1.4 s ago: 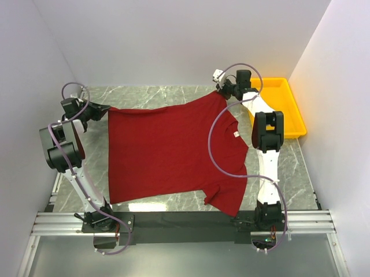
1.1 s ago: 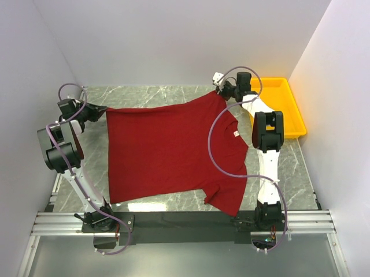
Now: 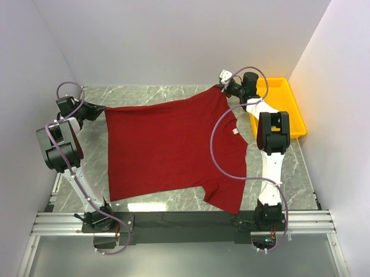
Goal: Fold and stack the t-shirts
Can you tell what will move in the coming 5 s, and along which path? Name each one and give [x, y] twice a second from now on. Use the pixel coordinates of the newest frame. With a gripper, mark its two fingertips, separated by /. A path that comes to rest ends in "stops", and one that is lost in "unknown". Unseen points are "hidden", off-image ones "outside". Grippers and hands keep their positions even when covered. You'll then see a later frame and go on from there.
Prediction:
robot's left gripper: [105, 107]/[105, 107] [106, 105]/[106, 105] [108, 106]/[108, 106] [108, 110]/[108, 110] [107, 111]/[107, 111] [107, 115]/[107, 115] [109, 121]/[109, 121] [109, 125]/[109, 125] [94, 117]/[101, 110] [88, 123]/[97, 114] [91, 128]/[99, 117]
robot's right gripper: [216, 86]/[216, 86] [216, 90]/[216, 90] [219, 92]/[219, 92] [223, 100]/[223, 100] [223, 102]/[223, 102] [224, 104]/[224, 104] [225, 107]/[225, 107] [226, 110]/[226, 110] [228, 107]/[231, 100] [210, 98]/[221, 96] [216, 102]/[226, 103]

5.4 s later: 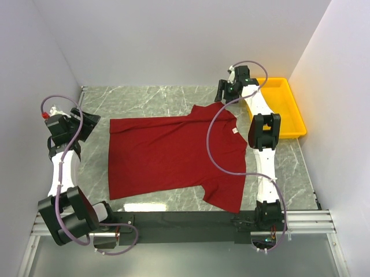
robot's right gripper: [215, 102]/[225, 103] [217, 102]/[224, 104] [217, 103]/[223, 105] [218, 104]/[222, 106] [220, 105]/[220, 105] [220, 109]/[220, 109] [220, 101]/[220, 101] [221, 96]/[222, 97] [219, 102]/[228, 103] [220, 103]/[228, 103] [218, 105]/[224, 106]

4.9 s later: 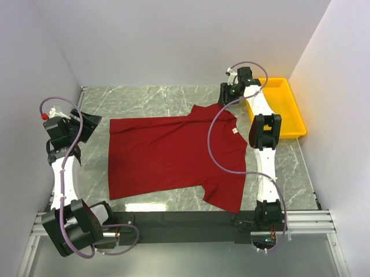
robot's left gripper: [93, 127]/[100, 117] [93, 127]/[100, 117] [93, 128]/[100, 117] [93, 128]/[100, 117] [93, 127]/[100, 117] [94, 127]/[101, 117] [95, 127]/[102, 117] [96, 130]/[103, 121] stops
robot's right gripper: [218, 105]/[224, 105] [218, 107]/[222, 107] [220, 107]/[220, 107] [219, 109]/[219, 109] [219, 102]/[219, 102] [222, 129]/[222, 129] [222, 145]/[223, 139] [210, 111]/[215, 106] [202, 118]/[209, 114] [201, 117]/[207, 112] [203, 120]/[203, 120]

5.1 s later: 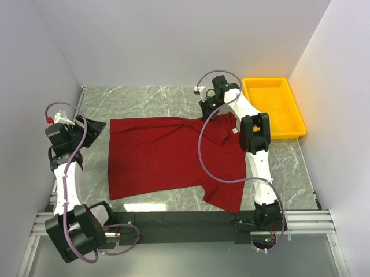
robot's left gripper: [97, 132]/[104, 123] [98, 133]/[105, 124] [100, 135]/[107, 126] [101, 137]/[108, 128] [103, 140]/[110, 131] [104, 142]/[110, 132] [105, 143]/[111, 133] [105, 142]/[111, 133] [102, 133]/[108, 124] [106, 122]/[111, 116] [111, 124]/[116, 119]
robot's right gripper: [203, 121]/[203, 121] [204, 114]/[204, 114] [201, 144]/[202, 143] [212, 131]/[215, 127] [227, 115]/[231, 115] [227, 116]/[231, 117] [227, 120]/[228, 120] [232, 115]/[232, 115] stops

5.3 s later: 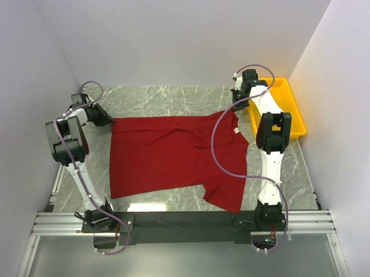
robot's left gripper: [113, 121]/[114, 120] [114, 121]/[114, 121] [111, 122]/[111, 122] [111, 123]/[111, 123] [107, 117]/[108, 116] [106, 117]/[108, 115] [108, 119]/[111, 115] [112, 127]/[115, 123] [111, 125]/[114, 121] [101, 122]/[108, 116] [107, 143]/[114, 137]
robot's right gripper: [233, 111]/[233, 111] [233, 109]/[233, 109] [233, 104]/[233, 104] [232, 103]/[234, 104] [226, 105]/[231, 104] [227, 104]/[228, 104] [226, 106]/[226, 106] [229, 103]/[229, 103] [230, 104]/[232, 104] [228, 105]/[234, 103] [223, 137]/[225, 132]

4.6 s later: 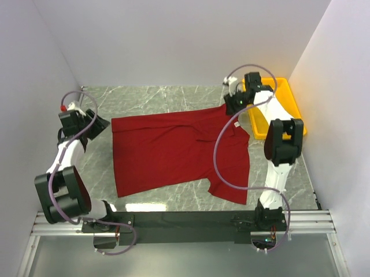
robot's left gripper: [102, 129]/[109, 122] [108, 146]/[115, 139] [108, 147]/[115, 140] [110, 149]/[117, 142] [110, 149]/[117, 142] [111, 150]/[117, 143] [111, 150]/[117, 143] [120, 168]/[124, 158] [122, 183]/[127, 172] [123, 186]/[129, 176] [126, 180]/[132, 170]
robot's right gripper: [226, 115]/[230, 111] [215, 143]/[216, 138] [199, 140]/[200, 134] [199, 143]/[200, 137] [199, 140]/[199, 139] [201, 138]/[201, 138] [200, 142]/[200, 140] [240, 162]/[243, 157] [251, 172]/[255, 167] [241, 146]/[247, 143] [228, 131]/[233, 132]

